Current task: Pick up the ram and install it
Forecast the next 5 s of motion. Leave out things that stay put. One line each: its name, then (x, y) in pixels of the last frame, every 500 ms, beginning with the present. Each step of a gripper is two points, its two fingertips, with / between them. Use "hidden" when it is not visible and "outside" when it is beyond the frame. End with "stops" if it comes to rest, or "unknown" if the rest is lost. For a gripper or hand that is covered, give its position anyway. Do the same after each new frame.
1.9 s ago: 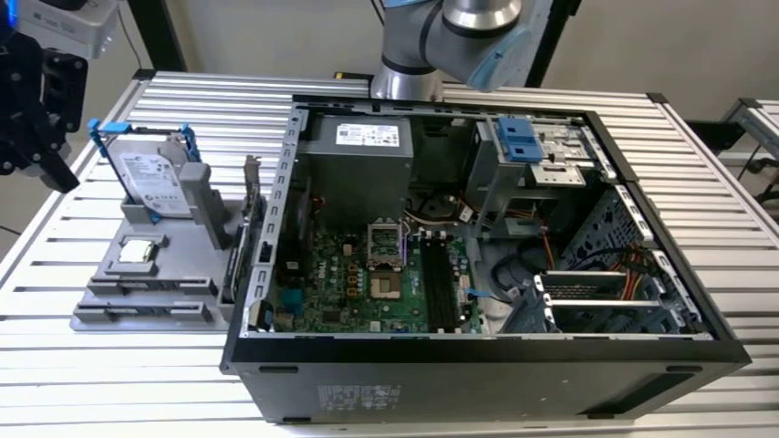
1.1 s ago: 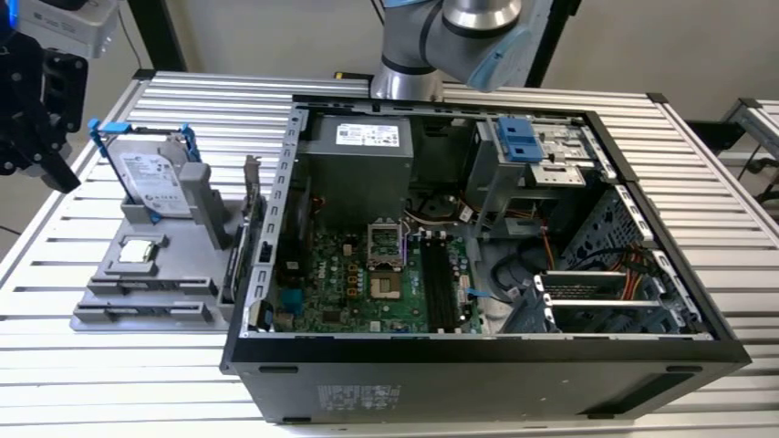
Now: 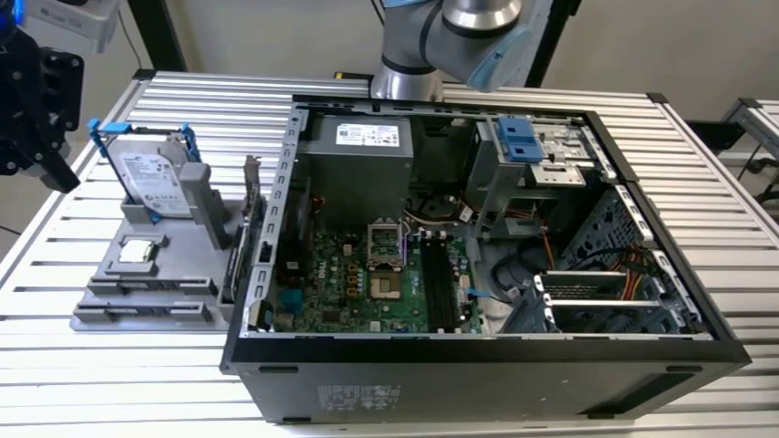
gripper: (68, 186)/(68, 186) (68, 186)/(68, 186) (68, 186)/(68, 186) (68, 186)/(68, 186) (70, 185)/(70, 185) (72, 182)/(72, 182) (72, 182)/(72, 182) (72, 183)/(72, 183) (72, 183)/(72, 183) (82, 138)/(43, 213) (82, 138)/(43, 213)

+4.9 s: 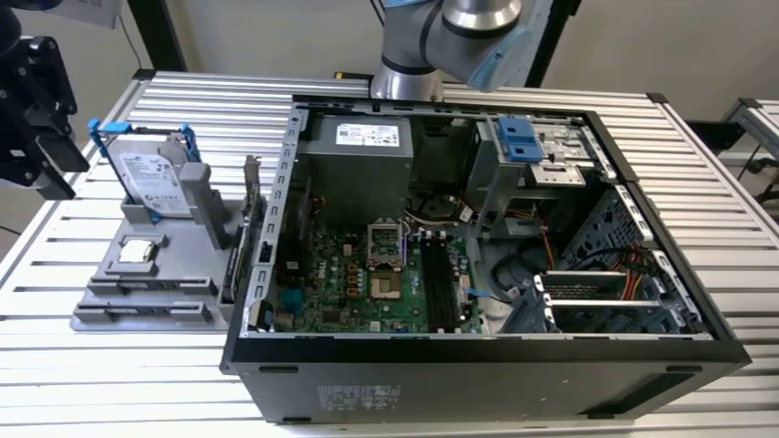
gripper: (82, 138)/(43, 213) (82, 138)/(43, 213) (82, 138)/(43, 214) (84, 141)/(46, 217) (88, 147)/(51, 223) (92, 154)/(56, 229) (94, 159)/(59, 234) (96, 164)/(62, 238) (99, 170)/(66, 244) (104, 176)/(70, 249) (107, 181)/(74, 254)

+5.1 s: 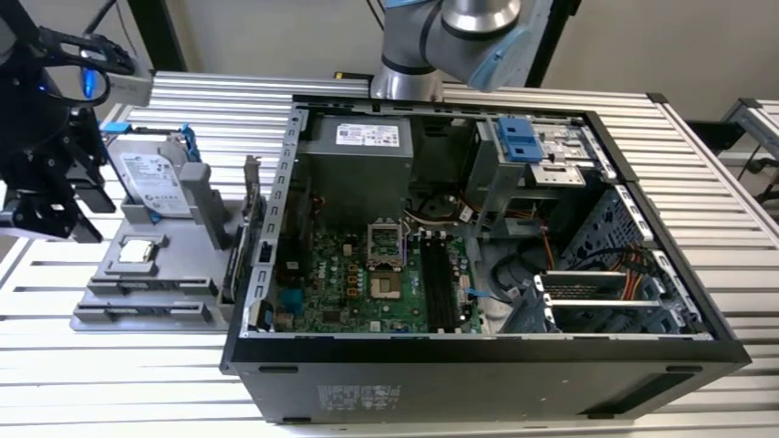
gripper: (108, 182)/(75, 255) (111, 188)/(79, 261) (115, 194)/(84, 266) (118, 199)/(88, 271) (121, 205)/(92, 276) (123, 211)/(94, 282) (124, 220)/(96, 291) (126, 227)/(99, 299) (129, 234)/(102, 305) (132, 240)/(105, 312) (135, 246)/(109, 317)

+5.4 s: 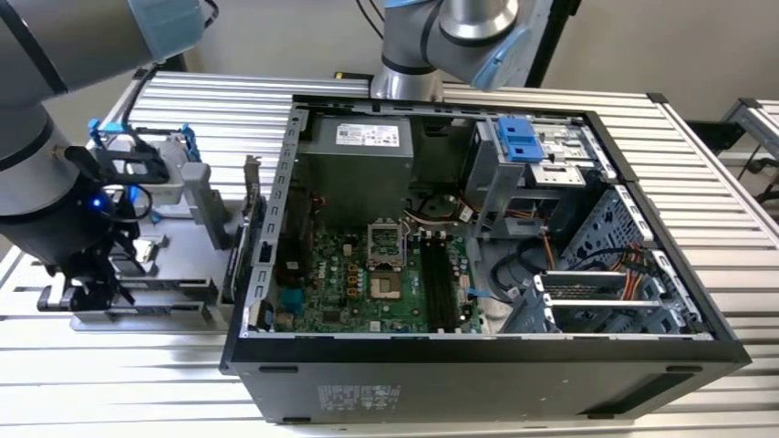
gripper: (138, 250)/(111, 320) (141, 254)/(114, 324) (145, 261)/(119, 330) (148, 265)/(123, 334) (149, 270)/(125, 338) (151, 273)/(126, 341) (151, 273)/(127, 341) (151, 273)/(127, 341) (144, 310)/(144, 310) stops

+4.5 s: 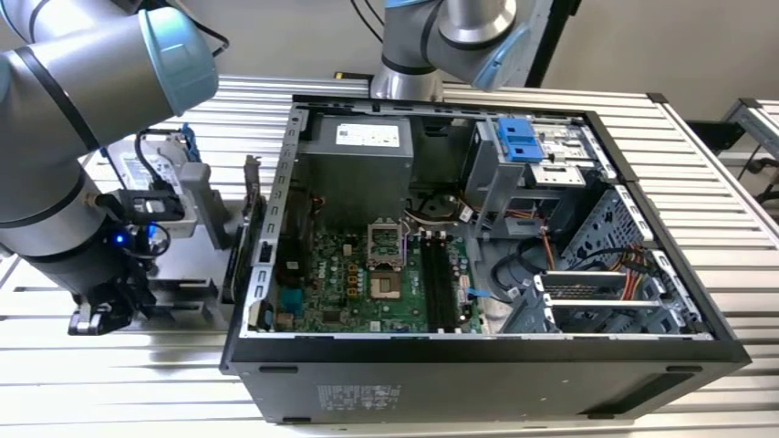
RAM stick: (142, 311) (142, 311) (142, 310) (142, 309) (142, 309) (140, 306) (136, 301) (133, 296) (130, 292) (127, 288) (124, 284)
gripper: (144, 310)/(144, 310) (144, 310)/(144, 310) (144, 310)/(144, 310) (144, 310)/(144, 310) (144, 310)/(144, 310) (143, 308)/(143, 308) (139, 303)/(139, 303) (135, 298)/(135, 298) (131, 294)/(131, 294) (129, 290)/(129, 290) (125, 286)/(125, 286)

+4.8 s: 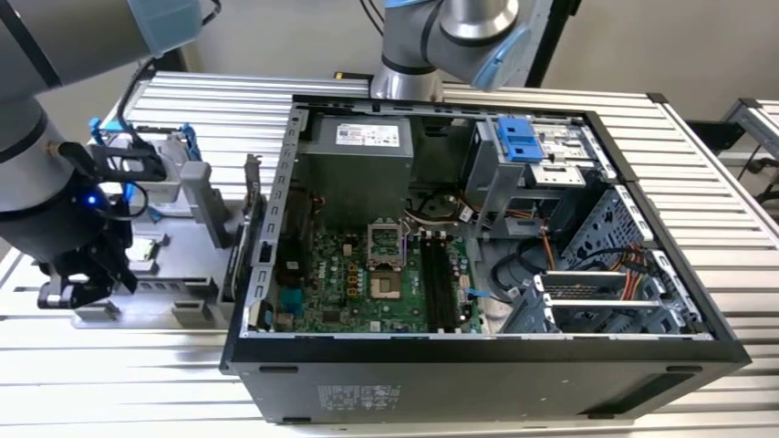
RAM stick: (125, 286) (122, 281) (118, 275) (114, 269) (111, 264) (107, 258) (103, 253) (100, 247) (95, 240) (89, 232) (84, 224)
gripper: (127, 288)/(127, 288) (123, 283)/(123, 283) (118, 277)/(118, 277) (113, 270)/(113, 270) (108, 264)/(108, 264) (105, 260)/(105, 260) (101, 255)/(101, 255) (97, 249)/(97, 249) (91, 242)/(91, 242) (85, 234)/(85, 234) (78, 226)/(78, 226)

